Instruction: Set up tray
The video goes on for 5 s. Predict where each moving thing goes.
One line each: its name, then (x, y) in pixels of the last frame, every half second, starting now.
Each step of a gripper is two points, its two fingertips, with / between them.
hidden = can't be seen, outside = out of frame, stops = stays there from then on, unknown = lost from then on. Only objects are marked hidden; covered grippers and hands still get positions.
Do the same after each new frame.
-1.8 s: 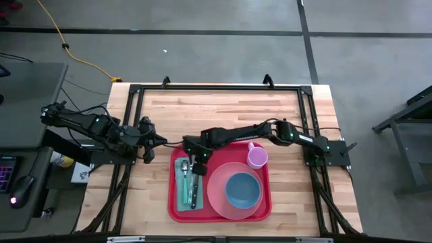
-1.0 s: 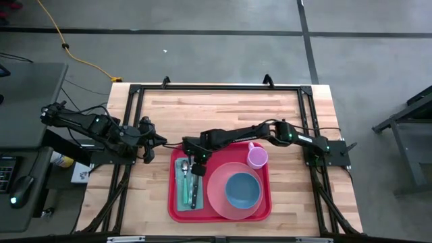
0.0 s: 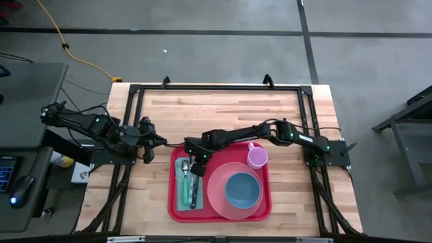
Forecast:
teal napkin: (189, 184) (191, 180) (194, 176) stops
green-handled spoon: (185, 181) (187, 177) (189, 174) stops
metal fork: (192, 182) (194, 177) (196, 173) stops
black-handled knife: (195, 187) (197, 183) (200, 179) stops
robot's left gripper: (166, 140)/(167, 142) (166, 141)/(167, 143) (166, 141)/(167, 143) (166, 141)/(167, 143) (166, 141)/(167, 143) (164, 133)/(165, 136) (147, 119)/(147, 122) (156, 133)/(156, 136) (161, 136)/(161, 138) (165, 130)/(165, 133) (164, 129)/(165, 132)
robot's right gripper: (200, 161)/(200, 161) (204, 159)/(204, 159) (205, 154)/(205, 154) (200, 159)/(200, 159) (194, 158)/(194, 158) (206, 146)/(206, 146) (259, 127)/(259, 127) (280, 120)/(280, 120) (277, 123)/(277, 123) (272, 118)/(272, 118) (264, 123)/(264, 123)

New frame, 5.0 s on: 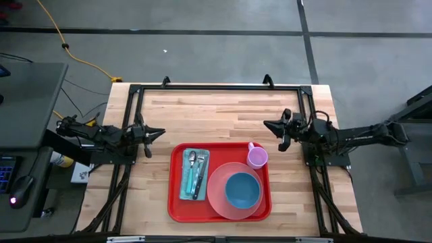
robot's left gripper: (164, 129)/(165, 132) (164, 126)/(164, 129) (165, 134)/(166, 137) (165, 132)/(166, 135) (168, 140)/(168, 143) (168, 134)/(169, 137) stops
robot's right gripper: (264, 123)/(264, 123) (274, 122)/(274, 122) (282, 120)/(282, 120) (286, 117)/(286, 117) (279, 119)/(279, 119) stops

